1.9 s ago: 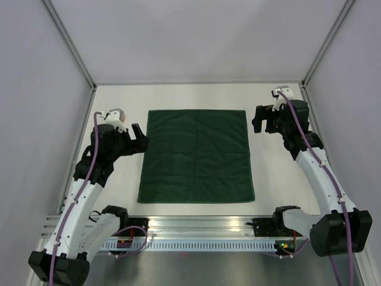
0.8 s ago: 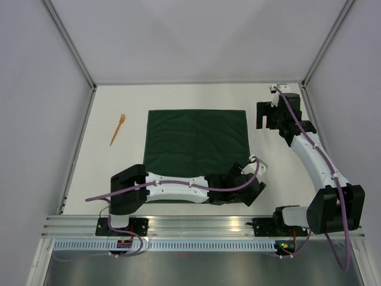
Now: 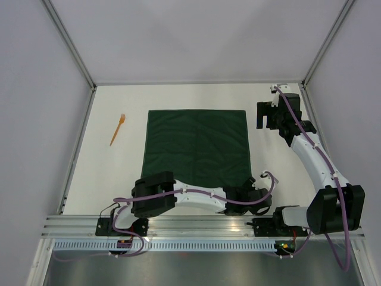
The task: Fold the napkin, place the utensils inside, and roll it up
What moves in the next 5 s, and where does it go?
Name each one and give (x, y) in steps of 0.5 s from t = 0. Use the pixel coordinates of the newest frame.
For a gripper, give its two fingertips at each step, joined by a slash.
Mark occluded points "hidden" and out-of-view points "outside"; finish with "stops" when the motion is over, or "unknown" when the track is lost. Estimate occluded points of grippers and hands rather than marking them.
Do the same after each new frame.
dark green cloth napkin: (196, 156) (196, 156) (197, 156) (199, 158) (198, 158) (193, 155) (186, 150) (183, 147) (181, 145) stops
robot's left gripper: (248, 193)/(257, 201) (250, 194)/(256, 200) (252, 197)/(253, 198) (257, 202)/(257, 202) (249, 185)/(249, 185) (204, 147)/(204, 147) (177, 130)/(177, 130) (168, 118)/(168, 118) (163, 113)/(163, 113) (161, 110)/(161, 110) (158, 109)/(158, 109)

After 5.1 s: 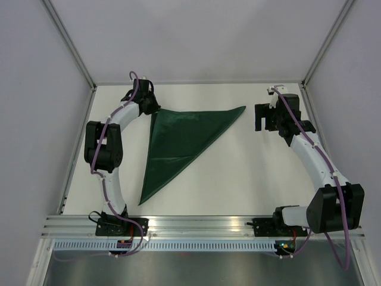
orange plastic fork: hidden hidden hidden hidden (118, 129) (118, 129) (118, 129) (121, 129) (149, 116) (185, 137) (196, 148)
robot's left gripper: (158, 109)/(158, 109) (157, 109)/(157, 109) (156, 110)/(156, 110) (141, 113)/(155, 106) (106, 120)/(120, 113) (111, 128)/(124, 124) (115, 129)/(123, 126) (121, 127)/(121, 127) (142, 113)/(142, 113) (193, 138)/(193, 138) (199, 148)/(199, 148)

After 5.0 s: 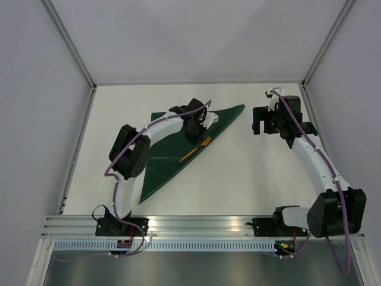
robot's left gripper: (199, 147)/(199, 147) (202, 148)/(202, 148) (202, 148)/(202, 148) (202, 148)/(202, 148) (201, 148)/(201, 148) (200, 147)/(202, 148) (199, 146)/(203, 149) (199, 141)/(204, 145) (185, 117)/(193, 119) (127, 115)/(138, 114) (115, 129)/(126, 127)
robot's right gripper: (253, 126)/(272, 123) (253, 126)/(272, 123) (253, 126)/(272, 123) (253, 127)/(272, 123) (253, 127)/(272, 123) (253, 126)/(272, 123) (253, 126)/(273, 123) (253, 127)/(273, 123) (243, 129)/(260, 123) (178, 170)/(185, 155) (156, 200)/(158, 185)

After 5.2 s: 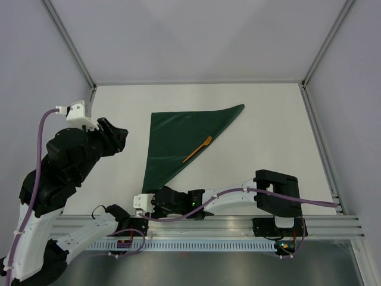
dark green cloth napkin: (180, 143) (180, 143) (180, 143) (180, 143) (180, 143) (180, 143) (181, 140) (183, 136) (185, 133) (187, 131) (188, 130)
robot's left gripper: (116, 132)/(127, 130) (114, 133)/(125, 131) (114, 135)/(125, 133) (115, 136)/(125, 134) (115, 137)/(126, 135) (116, 138)/(126, 136) (116, 138)/(127, 136) (124, 133)/(134, 131) (134, 126)/(145, 125) (145, 121)/(155, 120) (158, 121)/(167, 121)
robot's right gripper: (151, 208)/(151, 195) (145, 207)/(144, 194) (142, 207)/(142, 195) (142, 206)/(142, 197) (142, 202)/(142, 199) (143, 200)/(143, 199) (141, 190)/(141, 190) (149, 164)/(149, 164) (168, 142)/(168, 142) (184, 133)/(184, 133) (197, 130)/(197, 130)

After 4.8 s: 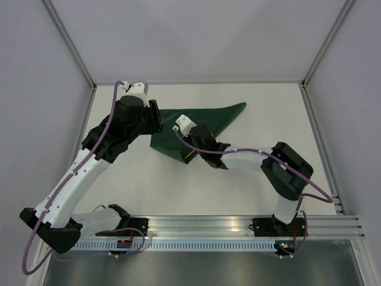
robot's left gripper: (154, 120)/(164, 120) (165, 125)/(174, 124) (173, 139)/(181, 139) (182, 146)/(189, 145) (187, 152)/(193, 151) (188, 159)/(193, 158) (187, 160)/(193, 159) (187, 161)/(192, 161) (186, 163)/(191, 162) (182, 166)/(188, 165) (178, 169)/(184, 168)
robot's right gripper: (194, 130)/(194, 130) (202, 128)/(202, 128) (204, 125)/(204, 125) (205, 127)/(205, 127) (206, 128)/(206, 128) (207, 128)/(207, 128) (209, 129)/(209, 129) (209, 130)/(212, 127) (219, 111)/(230, 107) (243, 109)/(253, 110) (239, 114)/(248, 117)

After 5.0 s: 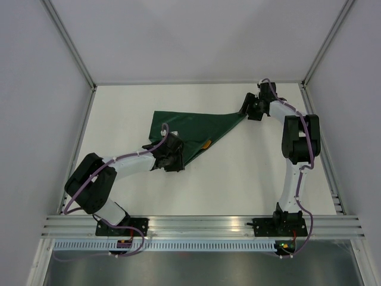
dark green cloth napkin: (187, 133) (187, 133) (185, 135) (185, 135) (184, 135) (183, 135) (181, 136) (178, 138) stops
robot's left gripper: (178, 169)/(184, 168) (178, 169)/(184, 168) (183, 160)/(189, 159) (196, 144)/(200, 143) (201, 147)/(206, 146) (200, 147)/(205, 146) (179, 129)/(184, 127) (163, 134)/(169, 131) (161, 138)/(167, 135) (160, 140)/(166, 137) (162, 141)/(171, 138)
robot's right gripper: (239, 114)/(248, 118) (241, 116)/(243, 117) (240, 116)/(240, 117) (238, 112)/(238, 112) (233, 108)/(234, 108) (224, 108)/(225, 108) (209, 112)/(210, 112) (181, 138)/(181, 137) (176, 152)/(176, 151) (176, 159)/(178, 156) (180, 145)/(183, 140)

